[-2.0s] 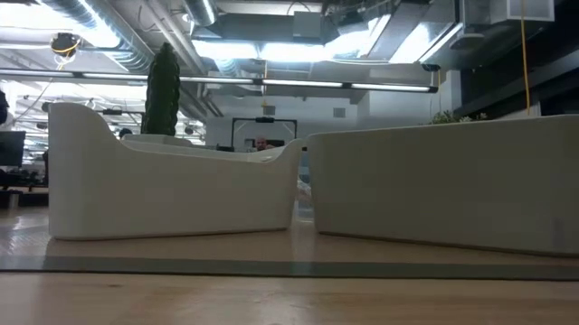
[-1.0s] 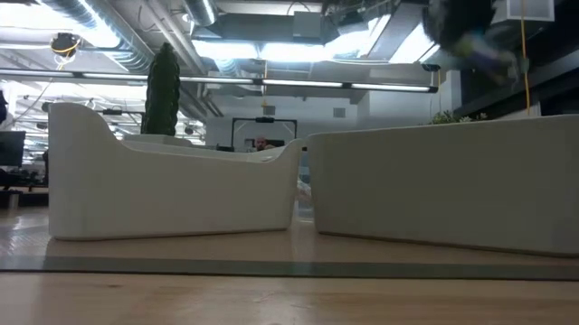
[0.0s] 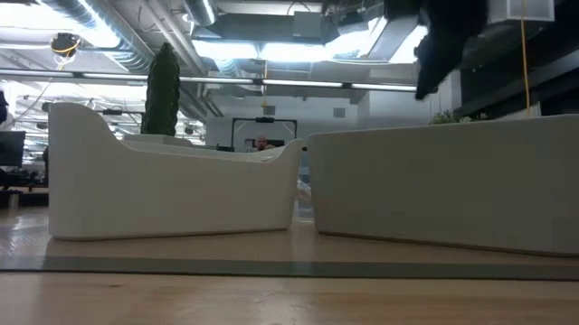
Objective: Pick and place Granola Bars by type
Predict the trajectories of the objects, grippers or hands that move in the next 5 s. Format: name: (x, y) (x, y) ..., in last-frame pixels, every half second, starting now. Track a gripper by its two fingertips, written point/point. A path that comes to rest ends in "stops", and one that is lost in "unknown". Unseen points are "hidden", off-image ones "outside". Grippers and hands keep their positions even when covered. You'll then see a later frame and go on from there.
robot's left gripper: outside (217, 120)/(225, 122) (221, 179)/(229, 181) (211, 186)/(222, 193) (208, 201)/(218, 207) (219, 193)/(220, 193) (276, 47)/(277, 47) outside outside (306, 108)/(306, 107) (305, 130)/(309, 126)
robot's right gripper: (425, 86)/(420, 102) (385, 29)/(393, 38) (376, 34)/(380, 41) (376, 40)/(379, 47) (373, 37)/(376, 44) (373, 37)/(376, 44) (377, 41)/(380, 48) (380, 42)/(383, 52) stops

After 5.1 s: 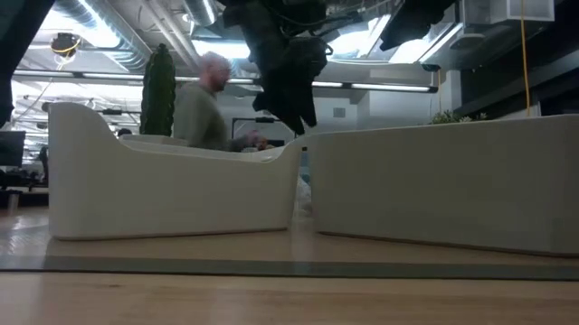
robot's left gripper: (302, 132)/(311, 125) (301, 4)/outside outside outside outside (161, 60)/(148, 42) (163, 95)/(153, 83) stops
robot's right gripper: (382, 40)/(382, 49) (382, 40)/(381, 49) (376, 33)/(376, 43) (373, 28)/(373, 39) (371, 26)/(371, 37) (374, 27)/(373, 38) (375, 28)/(374, 39) outside (421, 25)/(410, 43) (459, 63)/(442, 75) (489, 53)/(466, 63)

